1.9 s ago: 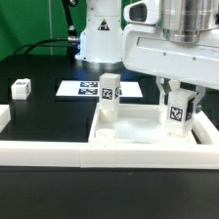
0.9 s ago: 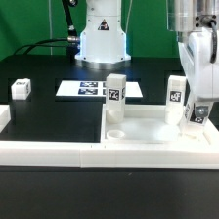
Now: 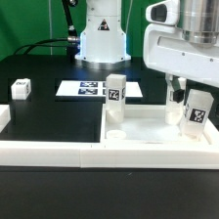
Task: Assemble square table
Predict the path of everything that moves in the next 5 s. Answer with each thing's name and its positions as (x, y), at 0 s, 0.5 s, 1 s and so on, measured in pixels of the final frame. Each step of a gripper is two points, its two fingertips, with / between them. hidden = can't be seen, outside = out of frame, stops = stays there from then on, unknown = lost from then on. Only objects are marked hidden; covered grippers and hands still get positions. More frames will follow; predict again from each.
white square tabletop: (154, 127) (154, 127) (155, 127) (156, 128) (158, 128) stops
gripper: (181, 102)/(217, 115) (173, 108)/(214, 114) (185, 108)/(203, 113) (186, 110)/(200, 116) (192, 110)/(193, 117) (189, 106)/(201, 117) (180, 107)/(216, 116) (176, 106)/outside (188, 107)/(207, 110) (189, 106)/(200, 112) (200, 107)/(200, 113)

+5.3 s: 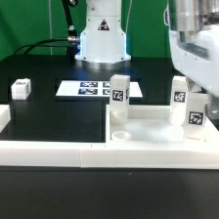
gripper: (199, 105)/(210, 114) (192, 106)/outside (174, 111)/outside (185, 112)/(205, 113) (185, 110)/(199, 115) (191, 109)/(193, 115) (189, 108)/(199, 117) (178, 109)/(211, 117) (178, 110)/outside (189, 111)/(209, 114) (193, 110)/(204, 116)

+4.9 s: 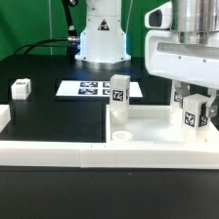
white square tabletop: (159, 128) (159, 128) (159, 128) (159, 128) (159, 128) (159, 128) (159, 128) (159, 127) (154, 125) (150, 125) (147, 125)
white tagged table leg: (196, 118) (197, 118) (197, 119) (197, 119) (198, 119) (198, 118) (198, 119) (198, 119) (192, 119) (188, 118) (184, 118)
gripper: (191, 110)/(205, 115) (199, 111)/(201, 117) (192, 108)/(210, 118) (181, 108)/(217, 113) (189, 116)/outside (190, 117)/(210, 120) (186, 117)/(204, 121) (193, 115)/(198, 122) (193, 115)/(193, 122) (186, 114)/(180, 120) (185, 113)/(177, 123)

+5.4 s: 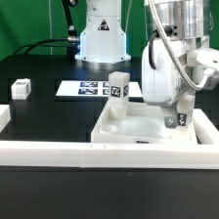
gripper: (187, 112)/(175, 125) (186, 113)/(174, 126) (181, 106)/(175, 117) (155, 82)/(165, 87) (111, 83)/(135, 83) (61, 81)/(94, 79) (45, 85)/(77, 83) outside/(24, 84) outside/(27, 83) outside/(29, 79) (1, 85)/(30, 85)

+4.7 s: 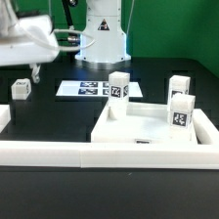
white tagged table leg: (21, 89) (21, 89) (21, 89) (21, 89) (21, 89) (21, 89) (20, 88) (26, 82) (42, 67) (58, 51) (73, 42)
gripper: (1, 84)/(29, 83) (6, 86)/(34, 85) (3, 85)/(31, 84) (5, 82)/(33, 82) (6, 87)/(33, 87) (11, 87)/(27, 87) (13, 87)/(25, 87) (15, 74)/(28, 73) (9, 66)/(22, 65) (36, 53)/(51, 52) (57, 42)/(72, 42)

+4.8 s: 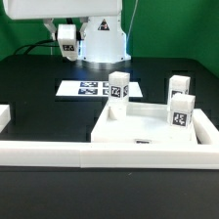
white tagged table leg: (118, 95) (118, 95) (118, 95) (118, 95) (118, 95) (118, 95) (118, 95) (118, 95) (115, 95) stops
white tagged table leg: (178, 99) (178, 99) (178, 99) (178, 99) (178, 99) (178, 99) (178, 99) (178, 99) (173, 98) stops
white tagged table leg: (68, 42) (80, 42) (91, 41) (103, 41) (103, 60) (113, 72) (114, 84) (114, 96) (114, 102) (113, 104) (113, 107)
gripper: (61, 40)/(76, 39) (57, 43)/(72, 44) (97, 31)/(116, 31) (95, 36)/(114, 36) (97, 56)/(116, 57) (106, 68)/(126, 68) (99, 79)/(118, 80) (101, 89)/(120, 90) (106, 95)/(124, 96) (104, 96)/(122, 97) (104, 102)/(123, 104)

